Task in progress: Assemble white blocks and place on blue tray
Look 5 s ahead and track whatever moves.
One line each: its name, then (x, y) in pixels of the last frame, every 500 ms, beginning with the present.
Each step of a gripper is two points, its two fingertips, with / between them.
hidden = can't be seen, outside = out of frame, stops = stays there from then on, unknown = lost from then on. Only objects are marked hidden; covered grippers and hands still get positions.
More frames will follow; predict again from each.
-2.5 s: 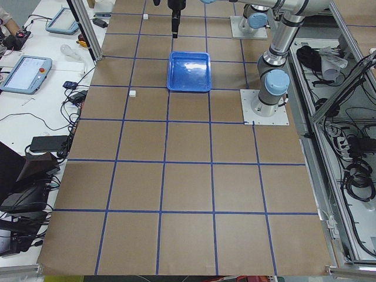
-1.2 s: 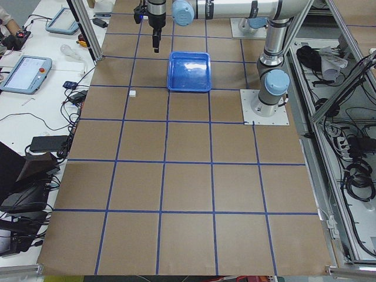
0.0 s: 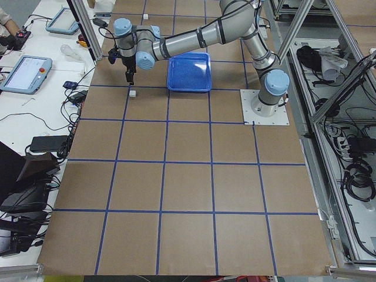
small white block: (133, 93) (133, 93) (133, 93) (134, 89) (146, 78) (167, 72) (177, 70) (186, 70) (188, 72) (190, 72) (191, 73)
robot's left gripper: (132, 87)/(135, 76) (133, 95)/(135, 83) (132, 95)/(133, 87) (131, 93)/(132, 88) (146, 81)/(146, 76) (169, 71)/(169, 67) (183, 66)/(183, 62) (185, 72)/(184, 68) (187, 74)/(186, 70) (191, 75)/(190, 71) (191, 75)/(191, 68)
robot's right gripper: outside outside (161, 0)/outside (155, 4)/(145, 1) (152, 10)/(141, 8) (152, 12)/(141, 9) (152, 14)/(141, 12) (152, 16)/(141, 14) (151, 17)/(140, 15) (148, 18)/(142, 17) (149, 16)/(144, 16)

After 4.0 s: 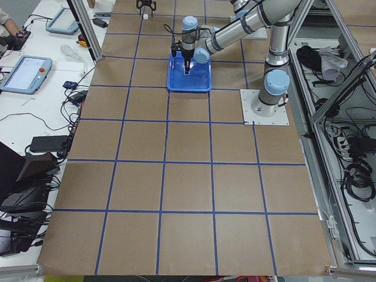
small white block: (146, 16) (146, 15) (146, 14) (148, 16) (150, 21) (153, 27) (166, 38) (175, 44) hidden hidden hidden
robot's right gripper: (151, 17)/(140, 15) (148, 18)/(142, 17) (149, 16)/(144, 16) (147, 12)/(142, 11) (148, 19)/(143, 19) (158, 29)/(152, 29) (173, 41)/(168, 41) (182, 51)/(177, 51) (189, 59)/(184, 58) (191, 63)/(186, 62) (190, 65)/(185, 64)

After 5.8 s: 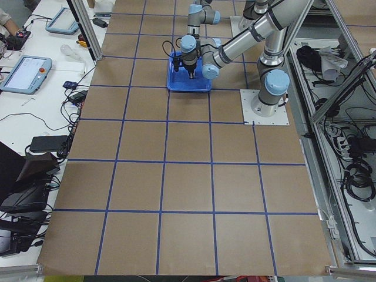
robot's left gripper: (192, 76)/(192, 76) (192, 76)/(192, 75) (192, 76)/(192, 76) (192, 76)/(192, 76) (192, 76)/(192, 76) (192, 76)/(192, 76) (192, 76)/(192, 76) (192, 76)/(192, 76) (191, 75)/(191, 75) (182, 70)/(182, 70) (174, 63)/(174, 63)
robot's right gripper: (194, 67)/(189, 67) (194, 69)/(189, 69) (195, 70)/(190, 70) (196, 70)/(190, 70) (196, 70)/(190, 70) (198, 70)/(190, 70) (200, 68)/(186, 67) (194, 63)/(181, 60) (184, 45)/(173, 42) (177, 24)/(170, 20) (178, 3)/outside

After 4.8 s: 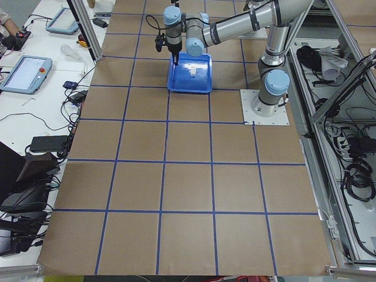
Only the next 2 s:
robot's left gripper: (176, 65)/(176, 65) (173, 58)/(174, 58) (176, 51)/(178, 47) (176, 52)/(179, 41) (179, 50)/(182, 39)
robot's right gripper: (177, 8)/(173, 4) outside outside outside outside

